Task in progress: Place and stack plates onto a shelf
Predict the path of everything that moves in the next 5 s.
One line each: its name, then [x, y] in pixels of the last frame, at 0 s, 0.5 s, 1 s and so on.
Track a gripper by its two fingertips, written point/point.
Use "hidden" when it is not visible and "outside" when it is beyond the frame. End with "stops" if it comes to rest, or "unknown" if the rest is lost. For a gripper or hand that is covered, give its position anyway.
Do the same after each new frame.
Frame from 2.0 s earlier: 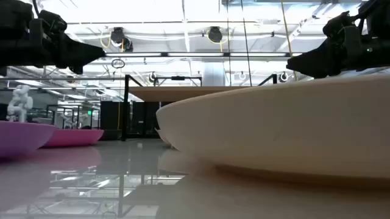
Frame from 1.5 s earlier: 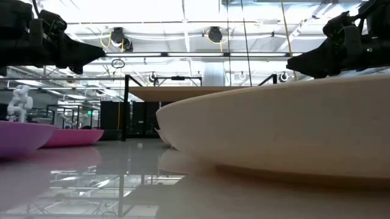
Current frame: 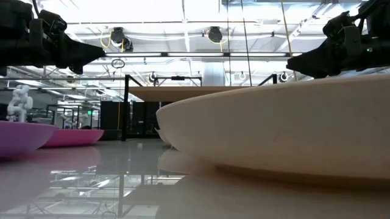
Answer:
robot's left gripper: [105, 54]/[103, 51] [105, 54]/[103, 51] [105, 54]/[103, 51] [104, 37]/[101, 33] [107, 10]/[107, 7] [112, 64]/[113, 65] [102, 100]/[102, 101] [95, 110]/[99, 113] [93, 127]/[97, 132] [94, 135]/[97, 140] [96, 137]/[96, 137]

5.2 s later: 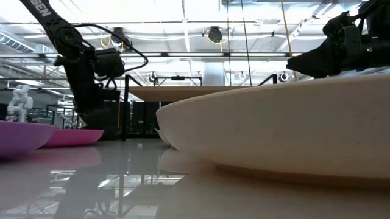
black plate: [92, 133] [92, 98] [124, 66] [161, 66] [167, 78] [170, 81] stops
robot's left gripper: [97, 135]/[97, 135] [102, 95]/[102, 95] [126, 56]/[126, 57] [160, 69]/[159, 70] [159, 77]/[158, 78] [157, 75]/[156, 77] [146, 25]/[145, 25] outside outside outside [138, 6]/[134, 1]
robot's right gripper: [291, 67]/[288, 70] [291, 67]/[288, 70] [291, 67]/[288, 70] [291, 67]/[288, 70] [291, 67]/[288, 70] [291, 67]/[288, 70] [291, 67]/[288, 70] [291, 67]/[288, 70] [291, 67]/[288, 70] [291, 66]/[288, 69] [289, 37]/[288, 46]

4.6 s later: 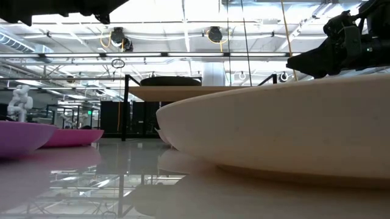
pale pink plate: [204, 138] [204, 138] [204, 138] [204, 138] [204, 138] [204, 138] [204, 138] [203, 138] [202, 138] hidden [214, 58]
robot's left gripper: outside [139, 6]/[135, 1] outside outside [140, 0]/outside outside outside outside [140, 0]/outside outside outside
robot's right gripper: [291, 66]/[288, 69] [289, 31]/[288, 40] [269, 22]/[266, 32] [259, 73]/[259, 74] [271, 95]/[272, 95] [262, 79]/[257, 83] [272, 123]/[263, 118] [270, 123]/[262, 118] [266, 129]/[261, 126] [253, 119]/[253, 119] [221, 31]/[221, 31]

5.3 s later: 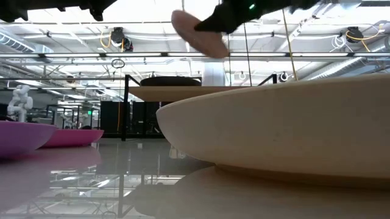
black plate: [171, 83] [171, 83] [177, 83] stops
pale pink plate: [200, 34] [176, 60] [178, 80] stops
magenta plate: [63, 137] [63, 137] [63, 137] [63, 137] [63, 137] [63, 137] [62, 137] [61, 137] [64, 137] [74, 133] [83, 124]
robot's left gripper: outside outside outside outside [133, 33]/[133, 30] [107, 99]/[106, 99] [95, 123]/[96, 123] [98, 121]/[100, 122] [90, 134]/[92, 137] [86, 134]/[86, 134] [77, 82]/[77, 82]
robot's right gripper: [203, 28]/[203, 28] [178, 49]/[178, 49] [175, 56]/[177, 55] outside/[199, 0] outside outside/[253, 0] [268, 0]/[267, 7] stops

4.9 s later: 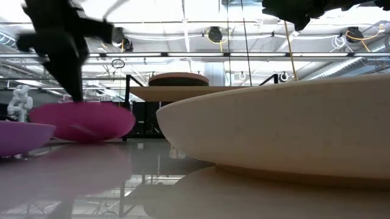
black plate: [179, 83] [179, 83] [179, 83] [179, 83] [179, 83] [179, 83] [179, 83] [179, 83] [176, 84] [171, 82] [171, 82]
magenta plate: [82, 122] [87, 136] [87, 137] [87, 137] [79, 136] [68, 80] [129, 34] [179, 60] [177, 77] [166, 74] [171, 73]
robot's left gripper: [81, 100]/[81, 100] [91, 38]/[91, 38] [67, 96]/[63, 96] [65, 127]/[55, 132] [60, 140]/[58, 142] [61, 84]/[60, 84] [121, 27]/[121, 27] [169, 61]/[169, 61] [162, 83]/[162, 83] [152, 74]/[152, 74] [159, 71]/[158, 72]

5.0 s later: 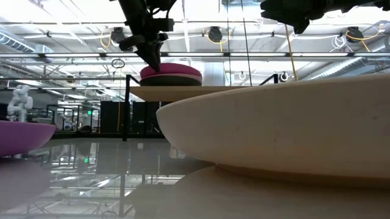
magenta plate: hidden hidden hidden hidden hidden hidden hidden hidden [271, 64] [230, 41] [179, 56]
robot's left gripper: [159, 71]/[158, 72] [156, 70]/[152, 73] [155, 18]/[155, 18] outside [140, 6]/outside [138, 6]/outside [138, 7]/outside [138, 8]/outside [138, 8]/outside [138, 2]/outside [138, 3]/outside
robot's right gripper: [267, 5]/[265, 12] [267, 5]/[265, 12] [270, 32]/[270, 37] [282, 67]/[284, 68] [296, 103]/[298, 101] [302, 129]/[304, 126] [304, 132]/[304, 131] [287, 98]/[288, 98] [274, 46]/[274, 46] [221, 15]/[221, 15] [181, 44]/[181, 44]

